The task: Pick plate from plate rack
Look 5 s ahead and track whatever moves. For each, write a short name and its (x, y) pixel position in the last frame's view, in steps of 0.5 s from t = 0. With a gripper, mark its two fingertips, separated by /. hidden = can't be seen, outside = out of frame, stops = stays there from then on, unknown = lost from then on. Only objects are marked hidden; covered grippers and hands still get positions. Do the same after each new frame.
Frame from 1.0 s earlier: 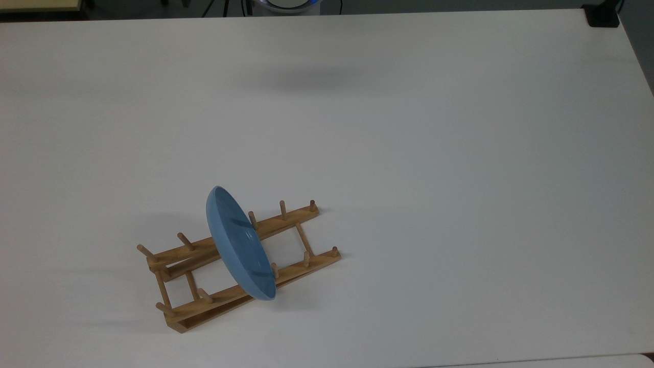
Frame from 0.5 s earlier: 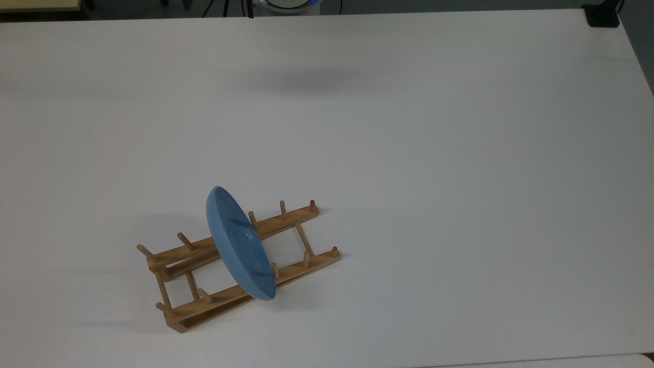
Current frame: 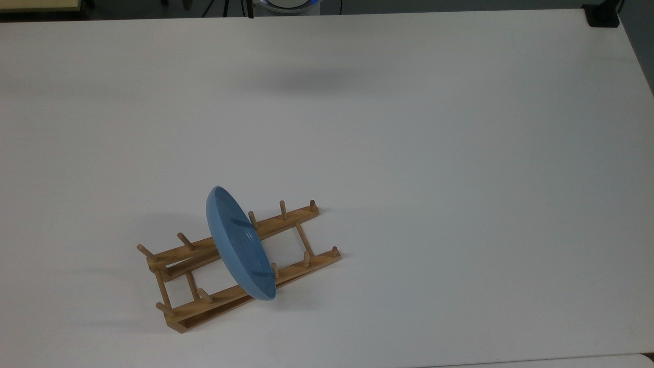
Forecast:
blue plate: (241, 243) (241, 243) (241, 243) (241, 243) (241, 243) (241, 243) (242, 244) (246, 249) (205, 235) (214, 186) (250, 100)
gripper: (192, 8)/(250, 15) (192, 8)/(250, 16) (193, 17)/(252, 17) (168, 75)/(234, 78) (182, 148)/(245, 160) (190, 188)/(243, 207) (201, 201)/(228, 212) (209, 207)/(213, 209) (166, 187)/(171, 189) (159, 153)/(163, 155) (205, 62)/(209, 62)

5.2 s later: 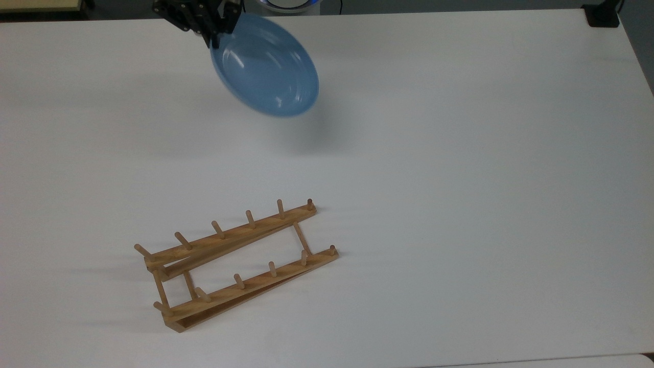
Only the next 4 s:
blue plate: (265, 64) (262, 55) (263, 82) (267, 116) (266, 121) (265, 124) stops
gripper: (213, 46)/(217, 46) (213, 48)/(217, 47) (216, 85)/(219, 84) (222, 113)/(226, 112) (217, 119)/(238, 114) (199, 118)/(239, 110) (186, 54)/(232, 52) outside/(234, 2) outside/(226, 0)

